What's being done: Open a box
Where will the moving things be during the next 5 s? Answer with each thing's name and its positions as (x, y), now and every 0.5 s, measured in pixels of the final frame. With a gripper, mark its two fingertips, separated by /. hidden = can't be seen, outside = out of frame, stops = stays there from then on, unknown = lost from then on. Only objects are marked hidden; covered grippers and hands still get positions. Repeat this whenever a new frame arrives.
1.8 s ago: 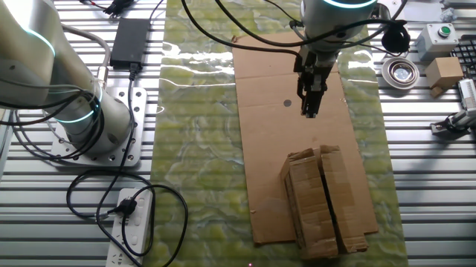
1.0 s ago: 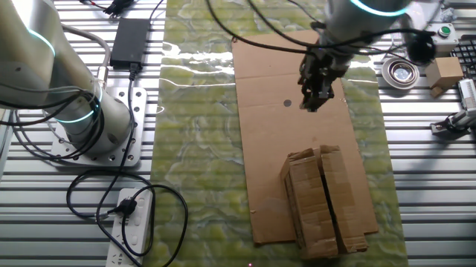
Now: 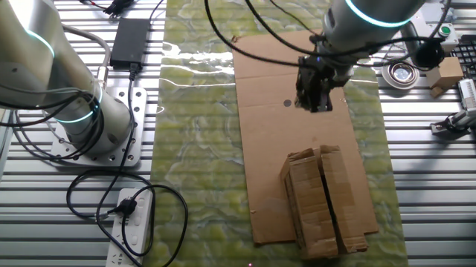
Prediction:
gripper: (299, 106)/(299, 106) (297, 127)/(297, 127) (299, 142)/(299, 142) (317, 151)/(317, 151) (322, 150)/(322, 150) (327, 152)/(327, 152) (333, 157)/(333, 157) (345, 167)/(345, 167) (363, 173)/(363, 173) (370, 174)/(370, 174) (366, 179)/(366, 179)

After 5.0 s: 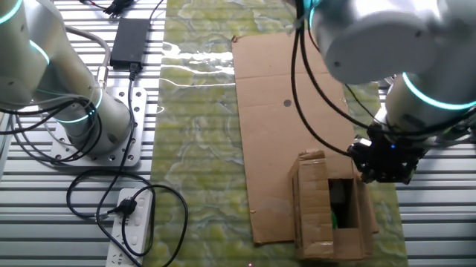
gripper: (366, 179)/(366, 179) (361, 182)/(361, 182) (364, 184)/(364, 184) (359, 184)/(359, 184) (335, 189)/(335, 189) (323, 189)/(323, 189) (306, 183)/(306, 183) (282, 179)/(282, 179) (281, 184)/(281, 184) (284, 188)/(284, 188) (283, 182)/(283, 182)

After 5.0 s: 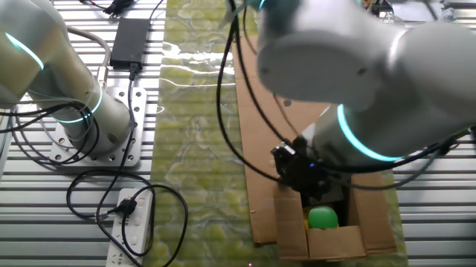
gripper: (283, 182)/(283, 182) (308, 185)/(308, 185) (324, 191)/(324, 191) (323, 192)/(323, 192) (321, 191)/(321, 191) (325, 186)/(325, 186) (326, 186)/(326, 186) (325, 195)/(325, 195) (322, 216)/(322, 216) (324, 224)/(324, 224) (327, 230)/(327, 230)

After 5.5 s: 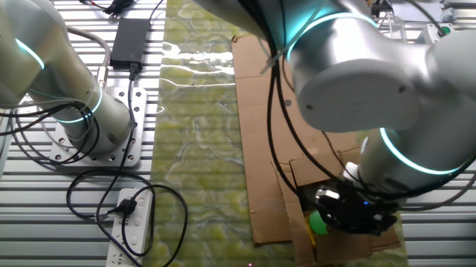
gripper: (331, 229)/(331, 229) (335, 234)/(335, 234) (339, 245)/(339, 245) (339, 265)/(339, 265) outside outside (349, 266)/(349, 266) (347, 247)/(347, 247) (333, 226)/(333, 226) (322, 204)/(322, 204) (319, 190)/(319, 190)

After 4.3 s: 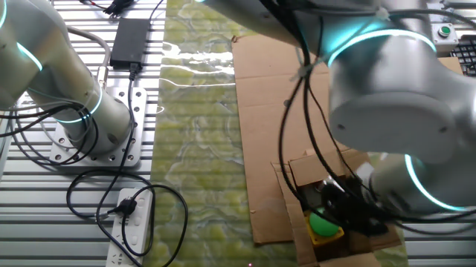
gripper: (327, 213)/(327, 213) (320, 195)/(320, 195) (319, 187)/(319, 187) (318, 183)/(318, 183) (317, 180)/(317, 180) (316, 175)/(316, 175) (317, 166)/(317, 166) (319, 164)/(319, 164) (318, 164)/(318, 164) (318, 163)/(318, 163) (316, 155)/(316, 155)

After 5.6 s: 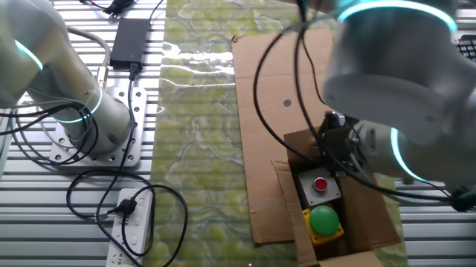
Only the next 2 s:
gripper: (316, 146)/(316, 146) (313, 146)/(313, 146) (309, 147)/(309, 147) (309, 152)/(309, 152) (309, 167)/(309, 167)

